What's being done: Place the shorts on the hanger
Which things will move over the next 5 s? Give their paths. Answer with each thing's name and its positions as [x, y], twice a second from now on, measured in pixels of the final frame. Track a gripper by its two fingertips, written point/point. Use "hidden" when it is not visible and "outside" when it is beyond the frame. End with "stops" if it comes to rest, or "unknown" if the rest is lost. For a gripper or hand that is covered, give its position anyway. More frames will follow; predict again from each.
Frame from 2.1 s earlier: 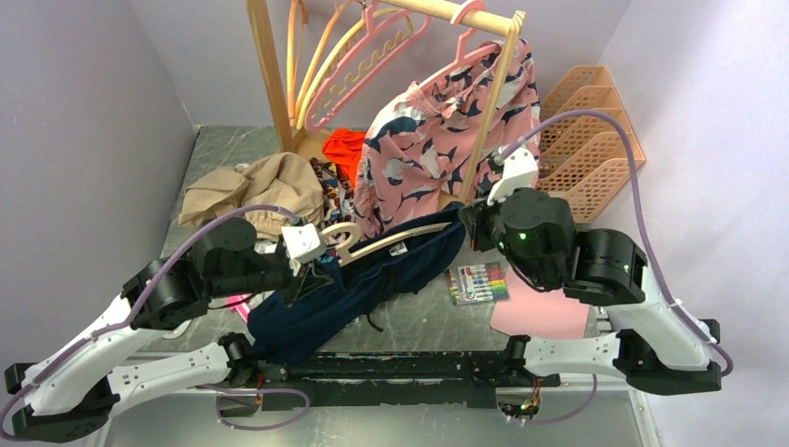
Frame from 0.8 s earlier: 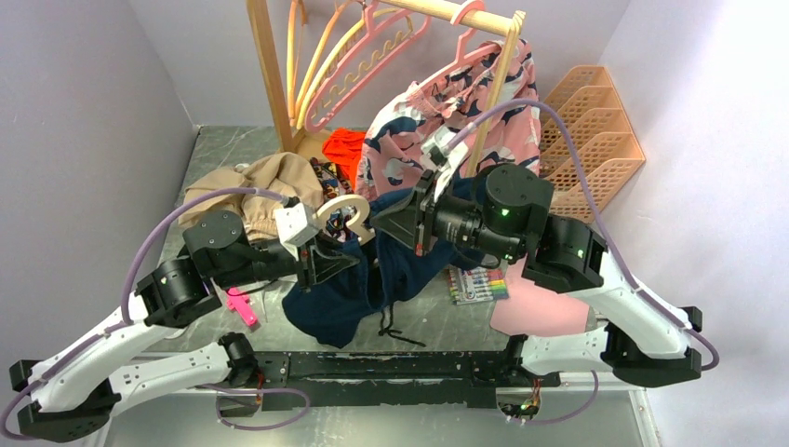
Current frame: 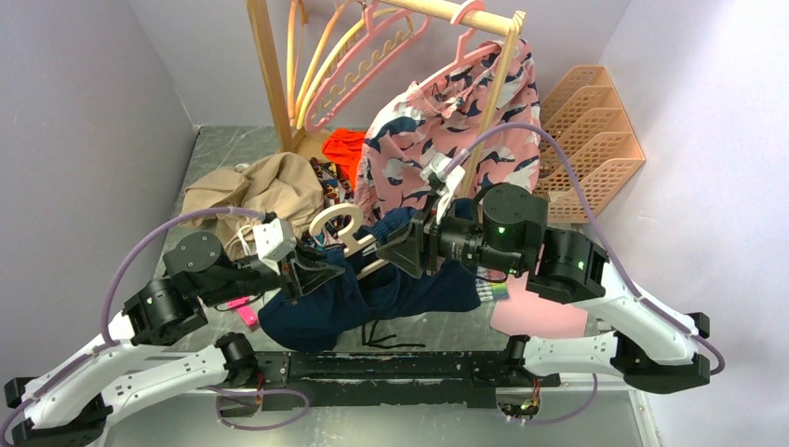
navy blue shorts: [366, 275] [366, 262] [360, 262] [350, 265] [339, 269] [341, 269] [341, 269] [353, 277] [359, 288] [364, 309] [374, 317]
cream hanger: [356, 253] [350, 246] [348, 245] [330, 251] [311, 257] [312, 257] [313, 256] [329, 260] [348, 267] [366, 283] [377, 291]
robot's left gripper: [343, 261]/[344, 265] [337, 253]/[338, 257] [338, 250]/[340, 253] [315, 257]/[317, 261] [303, 265]/[304, 269] [302, 264]/[304, 268] [302, 264]/[304, 268] [326, 271]/[327, 275] [322, 269]/[323, 273] [352, 291]/[352, 295] [358, 296]/[358, 301]
robot's right gripper: [378, 250]/[387, 237] [400, 243]/[414, 228] [372, 251]/[378, 244] [426, 221]/[440, 206] [421, 226]/[438, 217] [412, 219]/[431, 213] [427, 213]/[428, 212] [452, 205]/[453, 205] [463, 216]/[489, 200] [381, 276]/[390, 248] [372, 290]/[374, 269]

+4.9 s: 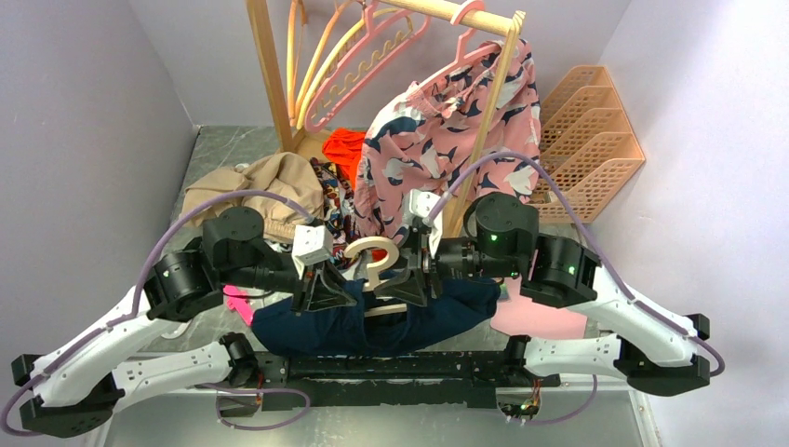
navy blue shorts: [372, 317] [383, 318] [397, 316] [417, 296] [420, 299] [415, 312] [416, 317] [416, 317] [406, 314] [397, 316] [389, 316]
cream hanger: [376, 291] [386, 291] [398, 288] [435, 264] [433, 262] [414, 272] [413, 277] [412, 278] [400, 275] [392, 275] [378, 273]
robot's left gripper: [356, 296]/[356, 300] [360, 296]/[359, 301] [333, 265]/[336, 291] [261, 221]/[270, 266] [268, 205]/[278, 254] [351, 229]/[354, 269] [362, 260]/[362, 265] [335, 247]/[338, 291] [367, 243]/[361, 291] [382, 262]/[376, 292] [374, 274]/[374, 276]
robot's right gripper: [375, 289]/[378, 266] [365, 277]/[365, 276] [384, 269]/[385, 268] [436, 226]/[436, 224] [413, 238]/[413, 237] [392, 252]/[393, 250] [398, 258]/[399, 256] [405, 257]/[406, 255] [386, 257]/[387, 255] [377, 257]/[378, 256] [374, 266]/[378, 244]

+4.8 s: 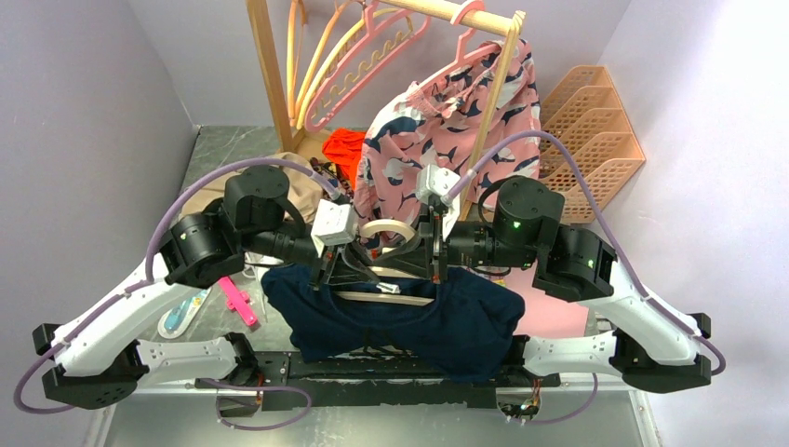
navy blue shorts: [394, 316] [376, 311] [365, 304] [365, 304] [364, 304] [366, 304] [375, 296] [369, 296] [359, 289] [367, 292] [373, 303]
cream hanger: [388, 275] [360, 268] [347, 265] [349, 265] [348, 265] [349, 265] [351, 265] [327, 260] [339, 253] [370, 251] [373, 263]
robot's left gripper: [380, 277]/[380, 278] [344, 268]/[344, 270] [344, 265]/[344, 266] [343, 267]/[343, 268] [343, 267]/[343, 269] [345, 269]/[345, 271] [348, 269]/[347, 271] [321, 259]/[321, 261] [337, 249]/[337, 251] [363, 252]/[363, 254] [366, 266]/[365, 268]
robot's right gripper: [376, 258]/[376, 257] [408, 253]/[420, 220] [395, 251]/[405, 228] [396, 250]/[400, 239] [395, 251]/[399, 240] [403, 237]/[403, 236] [405, 209]/[406, 208] [453, 224]/[469, 184] [438, 247]/[451, 220] [388, 251]/[400, 219] [371, 254]/[375, 235]

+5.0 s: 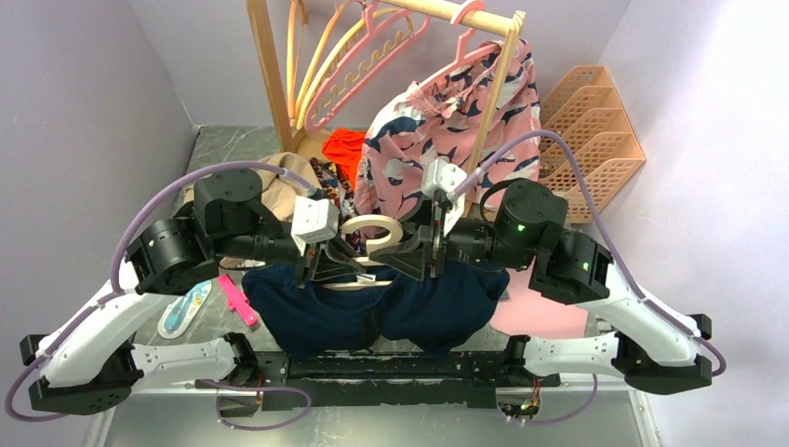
navy blue shorts: [374, 304] [383, 307] [396, 305] [395, 306] [394, 310] [391, 310] [377, 302] [365, 295] [359, 292] stops
cream hanger: [374, 264] [380, 269] [399, 265] [398, 266] [393, 272] [388, 272] [368, 265] [347, 259] [344, 256] stops
robot's left gripper: [366, 267]/[366, 269] [365, 249]/[364, 281] [298, 237]/[305, 278] [336, 227]/[344, 267] [373, 253]/[367, 293] [374, 272]/[373, 274] [351, 264]/[351, 266] [334, 258]/[334, 259] stops
robot's right gripper: [370, 254]/[374, 236] [370, 254]/[370, 253] [404, 244]/[405, 243] [389, 248]/[389, 247] [383, 259]/[383, 258] [384, 262]/[385, 256] [431, 254]/[440, 231] [445, 255]/[455, 236] [430, 258]/[441, 241] [429, 248]/[442, 232] [426, 242]/[426, 242]

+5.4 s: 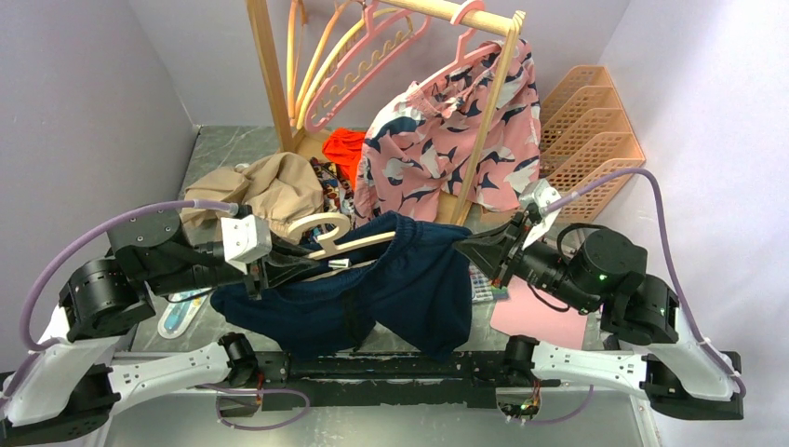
navy blue shorts: [355, 289] [356, 293] [361, 300] [367, 307] [386, 298] [406, 280] [388, 280] [404, 314] [417, 316] stops
cream hanger: [333, 257] [339, 259] [351, 263] [364, 268] [395, 255] [432, 234] [427, 238] [401, 259] [407, 262] stops
robot's left gripper: [320, 257]/[320, 258] [324, 258]/[324, 260] [345, 274]/[345, 276] [352, 272]/[352, 273] [328, 207]/[329, 273] [111, 209]/[129, 312] [196, 191]/[209, 282] [277, 195]/[283, 271] [361, 227]/[360, 271] [369, 249]/[366, 284] [373, 261]/[372, 273]
robot's right gripper: [455, 239]/[455, 239] [465, 247]/[479, 223] [375, 273]/[382, 245] [367, 275]/[368, 262] [381, 250]/[381, 249] [414, 231]/[414, 230] [434, 235]/[434, 234] [400, 254]/[401, 253] [405, 258]/[405, 257] stops

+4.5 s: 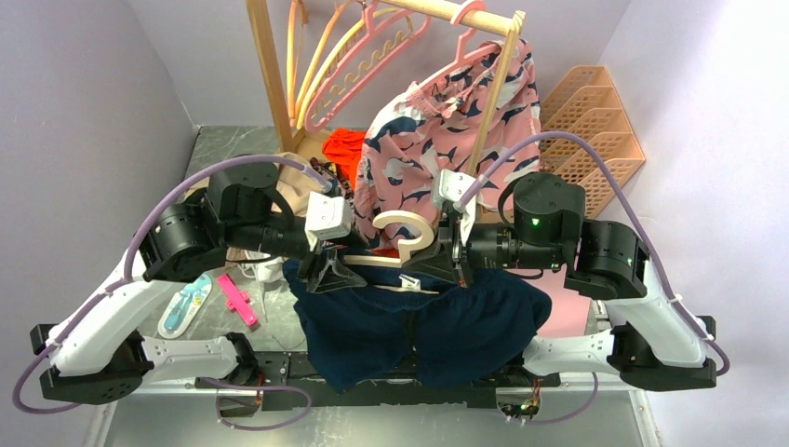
navy blue shorts: [418, 317] [417, 317] [413, 317] [406, 316] [404, 317] [388, 309] [330, 279] [264, 249] [267, 243] [295, 235] [302, 219]
cream hanger: [407, 265] [404, 267] [400, 267] [393, 267] [391, 268] [363, 260] [278, 239] [209, 211] [249, 181] [303, 155] [313, 135]
robot's left gripper: [369, 250]/[367, 283] [373, 264]/[372, 271] [366, 264]/[366, 267] [360, 250]/[360, 278] [374, 256]/[372, 283] [360, 262]/[360, 264] [259, 249]/[259, 251] [206, 220]/[208, 221] [233, 209]/[234, 210] [294, 178]/[296, 179] [310, 154]/[312, 156]
robot's right gripper: [404, 262]/[404, 261] [402, 264]/[402, 263] [397, 263]/[398, 258] [392, 263]/[392, 262] [391, 265]/[391, 264] [387, 278]/[392, 241] [418, 261]/[432, 215] [418, 233]/[443, 195] [428, 230]/[456, 195] [429, 236]/[456, 202] [427, 244]/[453, 212]

